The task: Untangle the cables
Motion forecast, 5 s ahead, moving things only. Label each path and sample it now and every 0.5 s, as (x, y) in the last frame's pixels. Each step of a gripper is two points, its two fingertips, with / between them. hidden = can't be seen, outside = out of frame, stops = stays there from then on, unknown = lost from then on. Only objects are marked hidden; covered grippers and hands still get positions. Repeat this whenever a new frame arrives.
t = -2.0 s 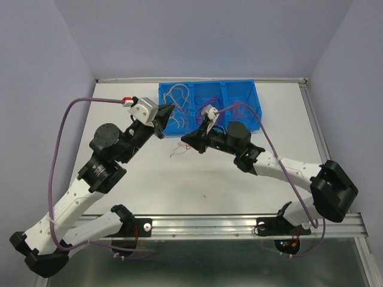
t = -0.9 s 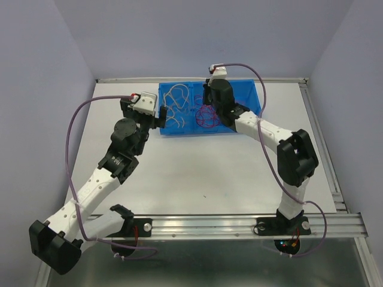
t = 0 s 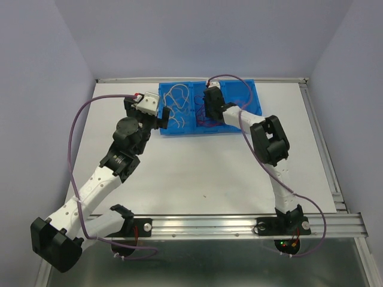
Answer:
thin red cable: (209, 115) (209, 112) (210, 111) (210, 113) (210, 112) (210, 112) (212, 113) stops
robot's left gripper: (142, 99)/(165, 106) (143, 99)/(166, 106) (144, 99)/(167, 106) (146, 100)/(169, 108) (161, 106)/(180, 116) (180, 116)/(191, 129) (197, 102)/(204, 115) (208, 108)/(212, 116) (212, 105)/(214, 109) (211, 107)/(215, 113) (209, 105)/(214, 114)
robot's right gripper: (209, 112)/(212, 111) (202, 97)/(217, 96) (203, 90)/(218, 89) (196, 104)/(214, 102) (199, 93)/(218, 94) (197, 100)/(215, 101) (197, 95)/(216, 96) (197, 93)/(215, 95) (200, 89)/(218, 91) (199, 91)/(217, 94) (201, 91)/(218, 95)

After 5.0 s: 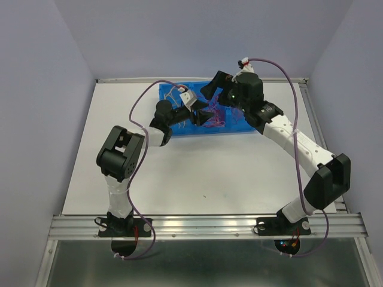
thin red cable: (215, 113) (213, 111) (211, 108) (214, 107) (218, 109) (226, 127) (227, 127) (226, 127) (216, 114) (205, 98) (204, 100)
robot's left gripper: (209, 104)/(214, 113) (212, 106)/(212, 106) (207, 99)/(207, 99) (205, 100)/(205, 100) (200, 97)/(207, 103) (197, 95)/(205, 102) (176, 80)/(187, 86) (165, 80)/(177, 86) (164, 80)/(176, 86) (166, 82)/(177, 88) (166, 84)/(177, 90)
robot's right gripper: (202, 89)/(218, 94) (202, 81)/(216, 88) (214, 88)/(229, 95) (231, 92)/(246, 99) (234, 96)/(251, 103) (230, 103)/(247, 107) (227, 132)/(240, 129) (225, 138)/(236, 134) (226, 134)/(226, 134) (209, 109)/(209, 109) (210, 114)/(210, 114)

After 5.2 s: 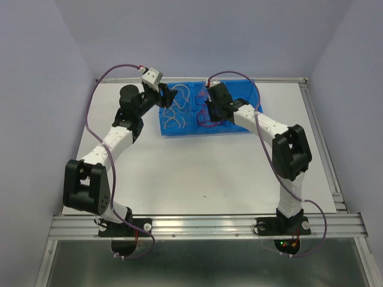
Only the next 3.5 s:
robot's left gripper: (166, 85)/(177, 90) (167, 86)/(177, 92) (168, 87)/(178, 92) (169, 88)/(179, 94) (169, 88)/(179, 94) (164, 88)/(180, 97) (136, 99)/(157, 110) (123, 132)/(145, 138)
robot's right gripper: (214, 117)/(214, 117) (213, 118)/(213, 118) (212, 121)/(212, 121) (207, 120)/(211, 119) (206, 107)/(213, 105) (207, 119)/(226, 115) (233, 140)/(252, 137) (240, 141)/(259, 140)

